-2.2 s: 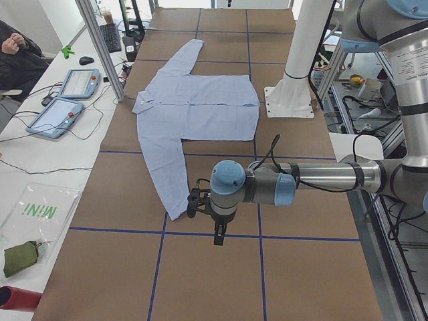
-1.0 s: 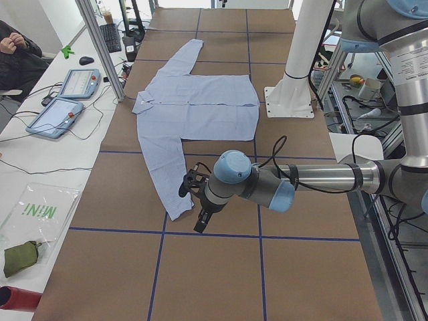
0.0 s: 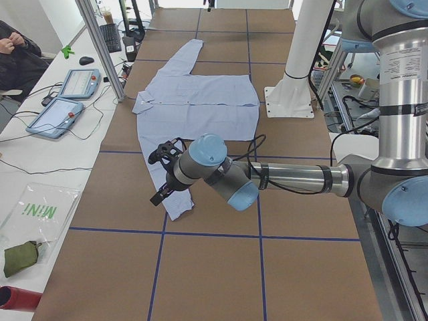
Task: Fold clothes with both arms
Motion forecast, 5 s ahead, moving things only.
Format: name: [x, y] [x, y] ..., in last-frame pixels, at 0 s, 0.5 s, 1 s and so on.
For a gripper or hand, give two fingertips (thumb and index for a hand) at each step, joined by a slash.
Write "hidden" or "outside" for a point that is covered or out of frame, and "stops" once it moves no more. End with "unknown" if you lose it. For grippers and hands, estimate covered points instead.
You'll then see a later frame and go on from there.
robot's right gripper: [208, 13]/[204, 7] [203, 30]/[202, 24] [202, 38]/[202, 34] [201, 42]/[202, 38] [201, 43]/[202, 40] [201, 44]/[202, 41] [201, 43]/[201, 43] [197, 42]/[197, 42] [182, 55]/[182, 55] [172, 71]/[172, 71] [172, 88]/[172, 88]

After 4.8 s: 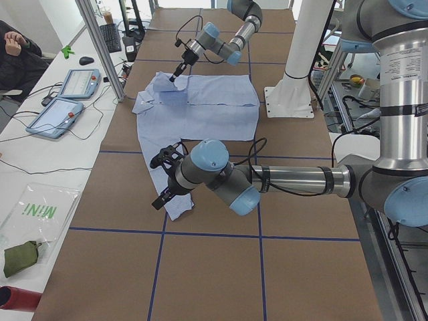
robot's left gripper: [157, 204]/[175, 188] [157, 204]/[175, 187] [157, 205]/[175, 188] [155, 204]/[173, 187] [155, 197]/[173, 181] [164, 200]/[177, 182] [167, 209]/[176, 190] [173, 214]/[180, 195] [179, 217]/[185, 198] [184, 211]/[188, 194] [187, 211]/[191, 195]
robot's right gripper: [171, 81]/[171, 81] [177, 97]/[177, 97] [179, 101]/[180, 96] [171, 89]/[175, 80] [171, 55]/[173, 46] [185, 24]/[183, 16] [193, 13]/[190, 7] stops

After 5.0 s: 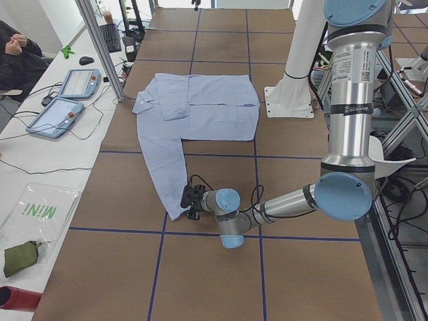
light blue long-sleeved shirt: [188, 122] [188, 122] [188, 121] [189, 121] [190, 118] [192, 114] [194, 111] [195, 109] stops
hand on the left: [17, 41]/[21, 47] [17, 42]/[21, 47] [17, 42]/[21, 47] [17, 42]/[21, 47] [17, 42]/[21, 47] [18, 42]/[22, 47] [20, 42]/[24, 46] [25, 39]/[29, 43] [29, 36]/[34, 39] [33, 37]/[37, 41] [35, 39]/[40, 42]
hand on the right: [15, 35]/[11, 39] [15, 35]/[10, 39] [15, 35]/[10, 38] [15, 35]/[10, 38] [16, 35]/[12, 38] [18, 35]/[13, 38] [20, 35]/[16, 38] [25, 34]/[21, 36] [30, 33]/[26, 35] [33, 35]/[29, 37] [35, 36]/[31, 38]
robot's left gripper: [187, 211]/[190, 194] [188, 213]/[191, 196] [188, 208]/[189, 202] [189, 197]/[189, 197] [187, 170]/[187, 170] [175, 126]/[175, 126] [177, 83]/[178, 83] [181, 70]/[181, 70] [184, 72]/[184, 71] [197, 74]/[198, 70] [203, 77]/[206, 64]

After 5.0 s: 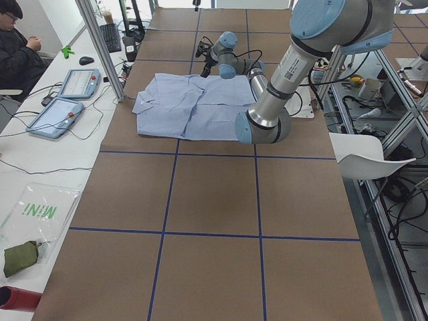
robot's left gripper: [202, 76]/[206, 64] [212, 79]/[218, 67] [217, 89]/[224, 77] [228, 110]/[231, 96] [239, 129]/[241, 116] [241, 139]/[241, 126] [245, 139]/[244, 132] [247, 141]/[246, 134] [249, 141]/[248, 134] [250, 140]/[249, 136] [250, 138]/[250, 137]
robot's right gripper: [196, 12]/[194, 7] [201, 20]/[200, 16] [220, 35]/[220, 31] [235, 53]/[234, 48] [238, 56]/[237, 51] [237, 57]/[237, 52] stops

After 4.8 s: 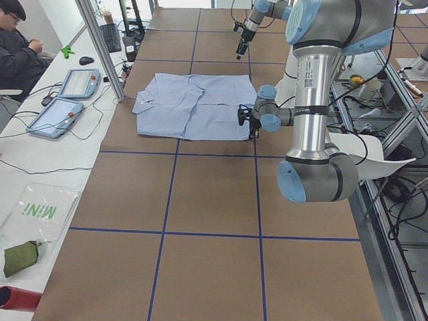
light blue long-sleeved shirt: [197, 108] [197, 107] [197, 107] [197, 106] [197, 106] [197, 106] [197, 106] [197, 105] [199, 103] stops
robot's left gripper: [250, 139]/[250, 137] [251, 136]/[251, 135] [252, 134]/[252, 134] [252, 133]/[252, 133] [252, 133]/[252, 133] [252, 133]/[252, 132] [252, 133]/[252, 132] [252, 132]/[252, 132] [252, 131]/[252, 130] [256, 115]/[256, 115] [257, 91]/[257, 91]
robot's right gripper: [237, 60]/[237, 54] [240, 62]/[240, 56] [243, 71]/[243, 65] [242, 76]/[242, 71] [242, 76]/[242, 73] [244, 76]/[244, 73] [245, 77]/[245, 74] [246, 76]/[246, 76] [246, 75]/[246, 75] [248, 58]/[248, 58] [247, 37]/[247, 37]

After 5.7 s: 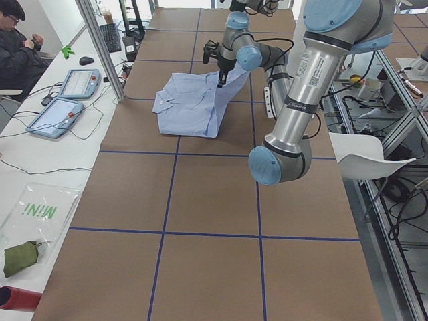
light blue long-sleeved shirt: [197, 102] [193, 103] [191, 105] [190, 105] [189, 104] stops
robot's left gripper: [220, 87]/[220, 87] [192, 98]/[192, 97] [177, 107]/[177, 107] [168, 119]/[168, 119] [165, 127]/[165, 126] [162, 119]/[162, 119] [158, 121]/[158, 120] [158, 123]/[158, 122] [156, 126]/[159, 121] [167, 129]/[175, 117] [191, 133]/[197, 120]
robot's right gripper: [225, 36]/[225, 36] [200, 47]/[200, 47] [184, 50]/[184, 50] [178, 60]/[178, 60] [176, 63]/[176, 63] [175, 64]/[175, 64] [172, 67]/[172, 67] [168, 61]/[168, 61] [168, 62]/[169, 62] [170, 64]/[172, 59] [171, 64]/[173, 56]

